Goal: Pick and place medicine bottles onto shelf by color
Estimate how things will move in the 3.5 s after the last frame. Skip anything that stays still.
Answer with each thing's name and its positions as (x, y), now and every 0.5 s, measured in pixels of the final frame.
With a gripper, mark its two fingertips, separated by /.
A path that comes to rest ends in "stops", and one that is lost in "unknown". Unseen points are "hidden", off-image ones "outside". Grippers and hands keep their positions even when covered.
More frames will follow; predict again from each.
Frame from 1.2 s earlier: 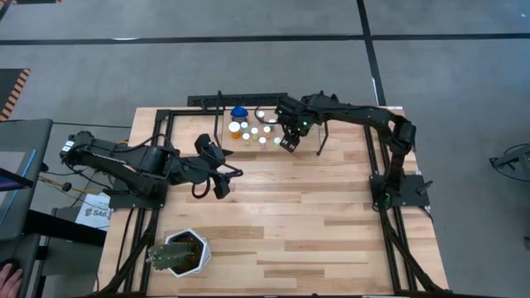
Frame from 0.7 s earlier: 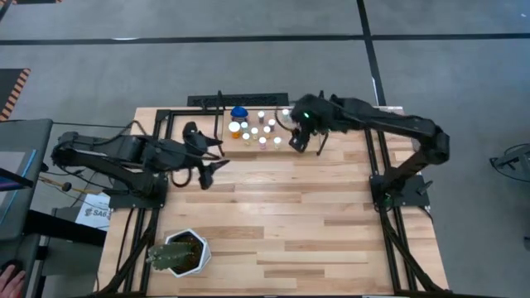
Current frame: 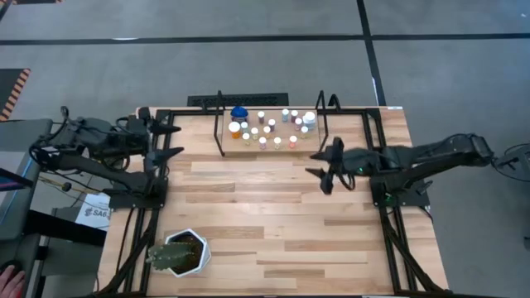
robot's left gripper: (185, 130)/(188, 149) (184, 132)/(187, 151) (184, 133)/(187, 151) (203, 153)/(205, 169) (216, 164)/(217, 180) (215, 158)/(218, 172) (211, 150)/(214, 163) (194, 132)/(202, 142)
robot's right gripper: (305, 164)/(310, 152) (307, 188)/(308, 175) (314, 191)/(315, 179) (315, 193)/(315, 180) (315, 194)/(316, 182) stops

